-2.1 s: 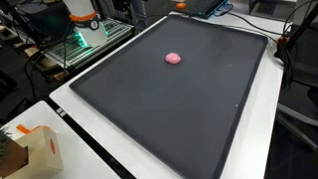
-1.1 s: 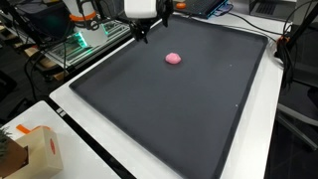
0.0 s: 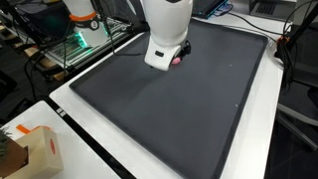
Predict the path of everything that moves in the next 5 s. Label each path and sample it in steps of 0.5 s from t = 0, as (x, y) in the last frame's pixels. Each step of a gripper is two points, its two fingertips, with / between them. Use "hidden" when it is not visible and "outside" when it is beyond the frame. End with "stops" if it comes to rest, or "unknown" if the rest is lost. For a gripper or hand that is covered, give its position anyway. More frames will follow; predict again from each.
gripper: (159, 67)/(178, 59) (164, 74)/(182, 67) (172, 72)/(187, 63) (182, 65)/(190, 53) (190, 61)/(190, 48) (192, 58)/(186, 45) (190, 58)/(178, 45) (186, 55)/(174, 43) (185, 53)/(174, 40) (188, 53)/(179, 40) (189, 61)/(186, 47)

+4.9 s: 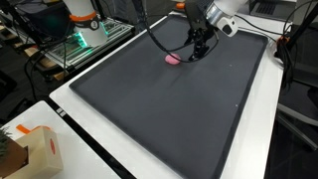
gripper: (190, 60)/(185, 46) (183, 68)/(186, 54) (176, 73)/(187, 61) (169, 74)/(185, 66) (160, 69)/(179, 66) (156, 62)/(176, 65) (160, 59)/(178, 64) (163, 54)/(183, 56) (165, 46)/(186, 44) (168, 39)/(189, 36) (168, 39)/(188, 37)

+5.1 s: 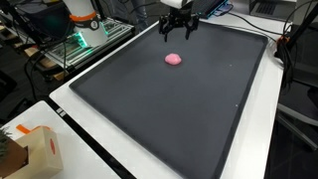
gripper: (166, 41)/(185, 39) (161, 49)/(178, 48) (164, 56)/(179, 55) (169, 59)/(175, 58) (172, 58)/(173, 58) (172, 59)/(173, 58) (169, 58)/(176, 57) (164, 51)/(181, 49) (163, 45)/(181, 42) (155, 49)/(174, 49) (152, 53)/(170, 56)

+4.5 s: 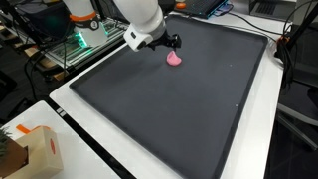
gripper: (155, 49)/(174, 49) (152, 54)/(170, 57) (153, 58)/(170, 62) (157, 61)/(173, 65) (159, 61)/(177, 63) (160, 63)/(178, 62) (166, 63)/(184, 59) (173, 63)/(186, 56) (180, 61)/(186, 52) (186, 57)/(184, 48) (187, 55)/(180, 47)

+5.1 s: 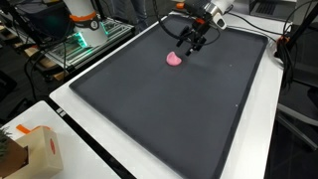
gripper: (187, 55)/(178, 47) (186, 55)/(174, 48) (184, 52)/(172, 46) (184, 51)/(171, 45) (186, 52)/(173, 45) (187, 53)/(176, 45) (186, 56)/(180, 47) (181, 63)/(183, 52) (175, 67)/(184, 56) (174, 71)/(188, 62) (169, 69)/(188, 65)

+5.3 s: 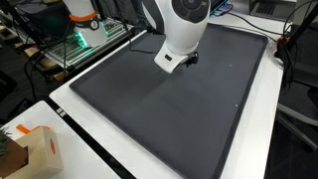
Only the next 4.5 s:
gripper: (166, 68)/(185, 66) (161, 63)/(180, 64) (161, 54)/(181, 52) (165, 37)/(183, 30) (171, 23)/(183, 13) (175, 20)/(180, 9) (175, 21)/(180, 10) (179, 39)/(178, 26) (177, 54)/(174, 42) (175, 64)/(172, 51)

